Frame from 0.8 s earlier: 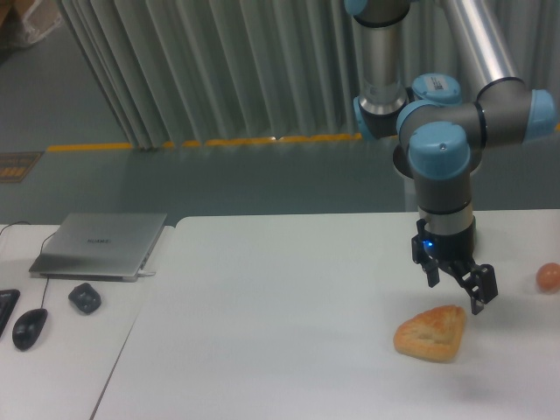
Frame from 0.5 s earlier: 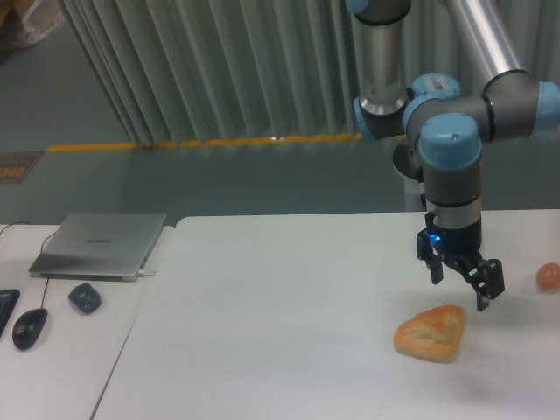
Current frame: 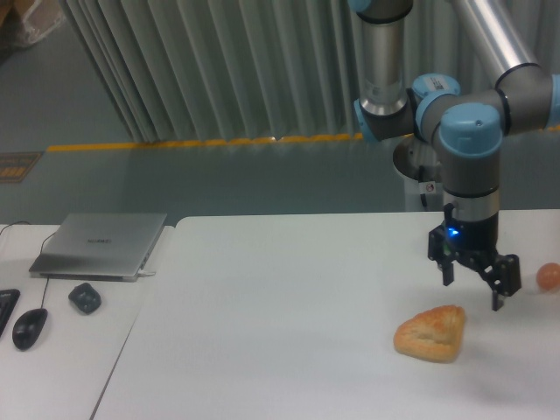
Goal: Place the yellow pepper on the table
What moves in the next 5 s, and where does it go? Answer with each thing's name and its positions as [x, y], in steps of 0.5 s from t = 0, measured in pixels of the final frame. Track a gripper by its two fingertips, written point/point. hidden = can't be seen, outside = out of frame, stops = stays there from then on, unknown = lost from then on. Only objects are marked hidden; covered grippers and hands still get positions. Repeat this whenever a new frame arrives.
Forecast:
gripper: [495, 311]/[448, 288] [516, 306]/[471, 280] outside outside outside outside outside outside outside outside [556, 261]/[529, 246]

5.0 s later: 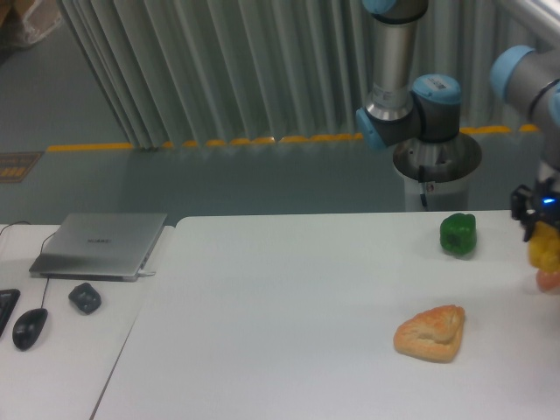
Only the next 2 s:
yellow bell pepper: [551, 248] [515, 278] [509, 302] [505, 313] [503, 314]
gripper: [556, 261]/[529, 246] [516, 291]/[500, 270] [508, 326]/[492, 305] [514, 333]/[484, 295] [515, 296]/[482, 263]

